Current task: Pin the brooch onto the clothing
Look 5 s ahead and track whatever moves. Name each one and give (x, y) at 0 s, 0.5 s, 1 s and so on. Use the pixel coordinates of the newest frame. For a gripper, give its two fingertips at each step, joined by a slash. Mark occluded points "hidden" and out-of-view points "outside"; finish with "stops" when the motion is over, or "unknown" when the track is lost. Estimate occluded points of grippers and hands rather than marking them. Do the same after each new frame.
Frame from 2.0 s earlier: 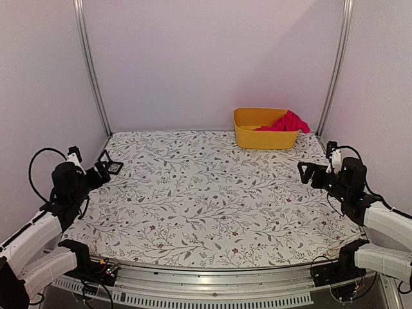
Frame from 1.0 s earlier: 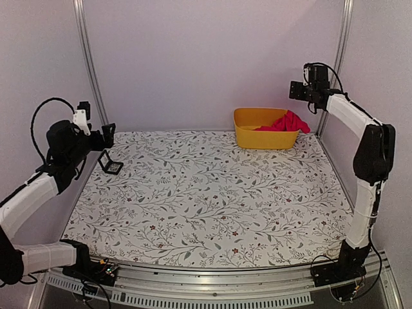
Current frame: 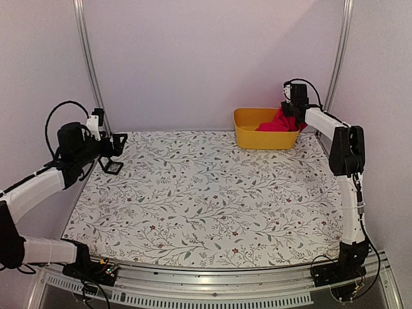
red T-shirt: (281, 123) (277, 90) (206, 140) (185, 208) (185, 210) (185, 210) (200, 198) (218, 185) (232, 174) (233, 174) (231, 144)
robot's left gripper: (106, 134)/(127, 136) (105, 131)/(125, 133) (101, 127)/(122, 129) (116, 130)/(135, 137) (177, 201)/(177, 227) (165, 222)/(164, 243) (160, 187)/(165, 208) (180, 165)/(183, 193) (161, 217)/(165, 237) (151, 213)/(154, 222) (142, 154)/(142, 154)
robot's right gripper: (290, 104)/(291, 104) (271, 50)/(272, 49) (235, 67)/(236, 67) (233, 145)/(246, 141) (250, 175)/(260, 171) (247, 189)/(252, 188) (255, 164)/(255, 164) (271, 117)/(271, 117) (277, 116)/(277, 116) (277, 117)/(277, 117) (295, 83)/(295, 83)

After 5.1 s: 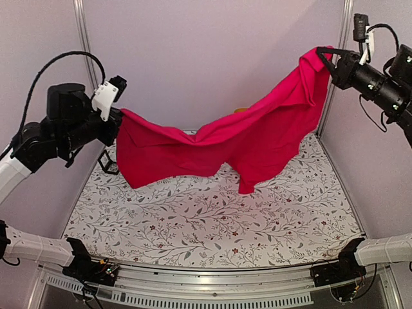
red T-shirt: (230, 133) (251, 149) (254, 167) (253, 180) (248, 190) (248, 191) (248, 192) (248, 192) (248, 192) (248, 191) (239, 172)
robot's left gripper: (123, 115)/(123, 115) (116, 110)/(116, 110) (135, 133)/(135, 133) (164, 204)/(164, 204) (156, 189)/(164, 204) (188, 219)/(190, 233) (189, 232)/(190, 242) (197, 236)/(196, 246) (194, 228)/(194, 236) (187, 221)/(187, 221) (146, 122)/(146, 122)
robot's right gripper: (317, 51)/(317, 51) (340, 31)/(340, 31) (289, 65)/(289, 65) (298, 89)/(298, 89) (288, 102)/(288, 102) (284, 107)/(284, 107) (282, 109)/(282, 109) (282, 109)/(282, 109) (282, 110)/(282, 110) (282, 110)/(282, 110) (300, 88)/(300, 88)

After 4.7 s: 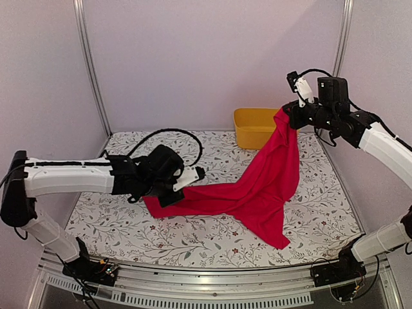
red T-shirt: (248, 188) (231, 157) (218, 130) (221, 112) (214, 174) (216, 188) (216, 195) (216, 199) stops
robot's left gripper: (180, 189)/(180, 189) (118, 105)/(118, 105) (123, 79)/(123, 79) (111, 81)/(111, 81) (139, 182)/(139, 182) (132, 211)/(132, 211) (123, 214)/(123, 214) (116, 208)/(119, 221) (156, 215)/(157, 224) (140, 230)/(141, 242) (125, 228)/(127, 242)
robot's right gripper: (285, 108)/(285, 108) (325, 64)/(325, 64) (280, 53)/(280, 53) (308, 41)/(308, 41) (278, 198)/(278, 198) (286, 232)/(286, 232) (296, 236)/(296, 236) (296, 208)/(306, 209) (246, 252)/(250, 249) (255, 255)/(261, 251) (260, 251)/(267, 246)

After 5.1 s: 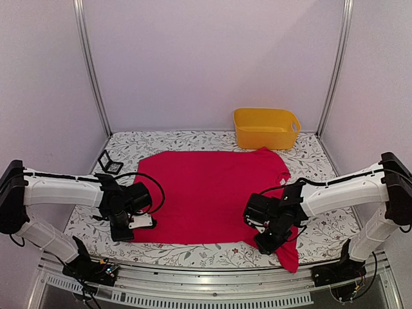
red T-shirt: (216, 200) (216, 200) (216, 201) (217, 207) (215, 213) (214, 214) (214, 214) (214, 214) (214, 214) (214, 214) (215, 222)
robot's left gripper: (124, 227)/(126, 241) (128, 229)/(130, 242) (130, 235)/(131, 246) (126, 240)/(126, 240) (121, 236)/(121, 240) (120, 218)/(123, 237) (134, 157)/(146, 168) (135, 144)/(149, 151) (141, 158)/(154, 162) (149, 159)/(149, 159) (158, 183)/(158, 184)
robot's right gripper: (261, 251)/(268, 246) (266, 250)/(267, 250) (257, 261)/(257, 261) (255, 271)/(255, 271) (250, 274)/(251, 274) (234, 232)/(241, 225) (283, 163)/(291, 164) (269, 152)/(278, 153) (270, 157)/(274, 157) (269, 156)/(269, 156) (264, 185)/(264, 185)

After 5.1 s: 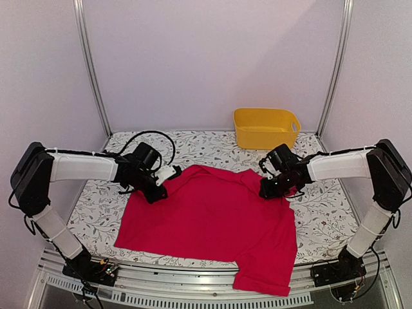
red T-shirt: (215, 223) (215, 223) (215, 223) (215, 223) (215, 223) (215, 222) (213, 216) (211, 208) stops
robot's left gripper: (164, 193)/(166, 197) (159, 187)/(165, 194) (146, 188)/(154, 192) (149, 192)/(157, 196) (144, 190)/(152, 193) (149, 194)/(149, 194) (143, 167)/(143, 167) (139, 149)/(139, 149) (140, 155)/(143, 157) (141, 148)/(149, 155) (147, 183)/(155, 189)
robot's right gripper: (261, 194)/(263, 193) (272, 177)/(276, 177) (277, 184)/(282, 185) (275, 187)/(278, 187) (275, 183)/(276, 183) (274, 181)/(274, 181) (278, 154)/(278, 154) (279, 138)/(279, 138) (274, 138)/(275, 137) (267, 135)/(277, 128) (273, 184)/(273, 184)

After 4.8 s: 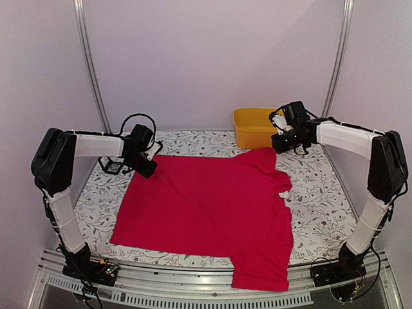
red T-shirt: (210, 209) (210, 209) (207, 210) (206, 211) (206, 211) (202, 214) (202, 214) (202, 214) (202, 210) stops
robot's left gripper: (145, 168)/(153, 173) (147, 186)/(155, 192) (138, 182)/(147, 188) (148, 197)/(154, 205) (149, 223)/(152, 232) (138, 230)/(141, 241) (154, 185)/(160, 195) (178, 164)/(184, 171) (177, 156)/(183, 163) (176, 154)/(182, 162) (207, 142)/(213, 153)
robot's right gripper: (273, 146)/(276, 145) (265, 203)/(265, 203) (261, 211)/(261, 211) (272, 173)/(272, 173) (273, 184)/(273, 184) (280, 178)/(280, 178) (272, 163)/(272, 163) (245, 240)/(245, 240) (254, 263)/(254, 263) (245, 267)/(245, 267) (257, 236)/(257, 236)

